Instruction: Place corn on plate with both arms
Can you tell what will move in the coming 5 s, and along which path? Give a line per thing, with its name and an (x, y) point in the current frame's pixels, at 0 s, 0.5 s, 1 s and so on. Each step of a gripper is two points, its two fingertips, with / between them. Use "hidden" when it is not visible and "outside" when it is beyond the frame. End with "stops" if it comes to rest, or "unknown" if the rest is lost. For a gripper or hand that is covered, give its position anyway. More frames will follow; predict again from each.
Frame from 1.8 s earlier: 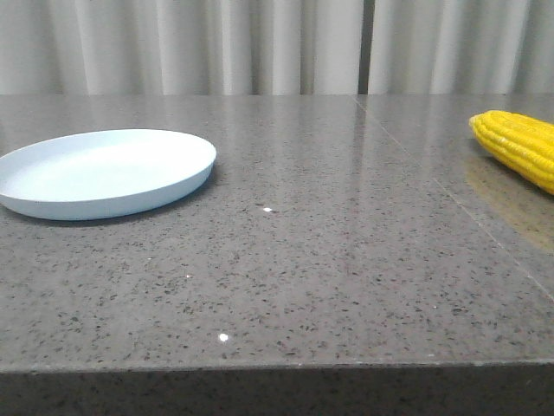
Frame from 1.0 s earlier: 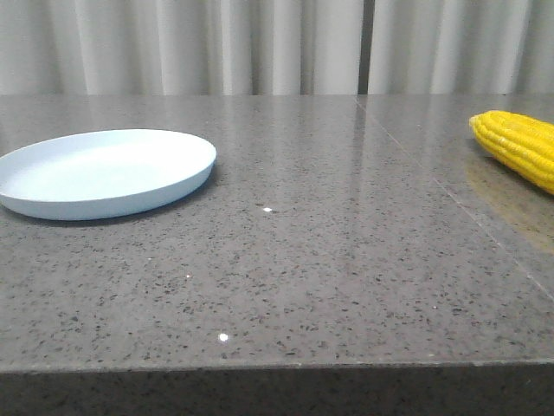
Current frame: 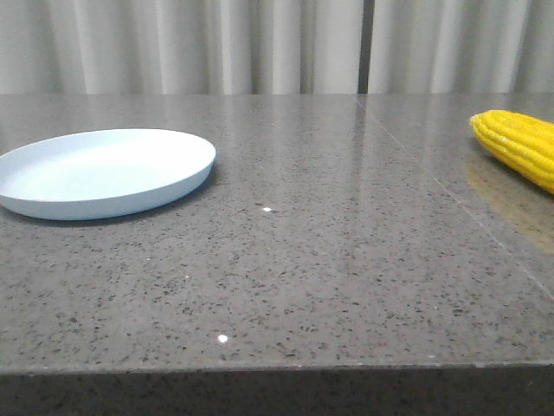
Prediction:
light blue plate: (105, 174) (105, 174) (105, 174) (105, 174) (105, 174) (105, 174) (109, 175) (167, 143) (222, 150) (243, 174) (244, 179)
robot's left gripper: outside outside outside outside outside outside/(10, 126) outside/(24, 162) (60, 126)/(62, 125) (138, 136)/(140, 136) (131, 153)/(160, 141) (1, 20)/(12, 18)

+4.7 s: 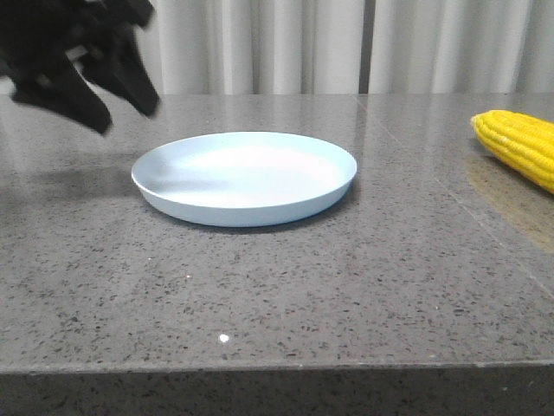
yellow corn cob: (528, 152) (528, 152) (528, 152) (528, 152) (528, 152) (528, 152) (522, 103) (515, 54) (424, 39) (341, 97) (259, 156)
robot's left gripper: (101, 108)/(137, 95) outside outside outside outside outside stops
robot's right gripper: outside outside outside outside outside outside (506, 140)/outside (513, 100)/outside (384, 33)/(432, 43) (237, 111)/(285, 118) (228, 151)/(288, 160)

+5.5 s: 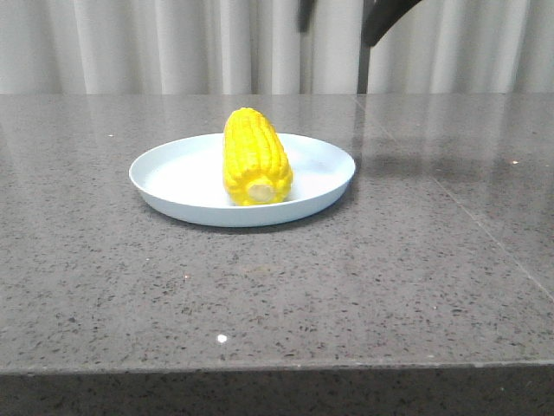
robot's right gripper: (321, 18)/(372, 31) outside outside outside outside stops

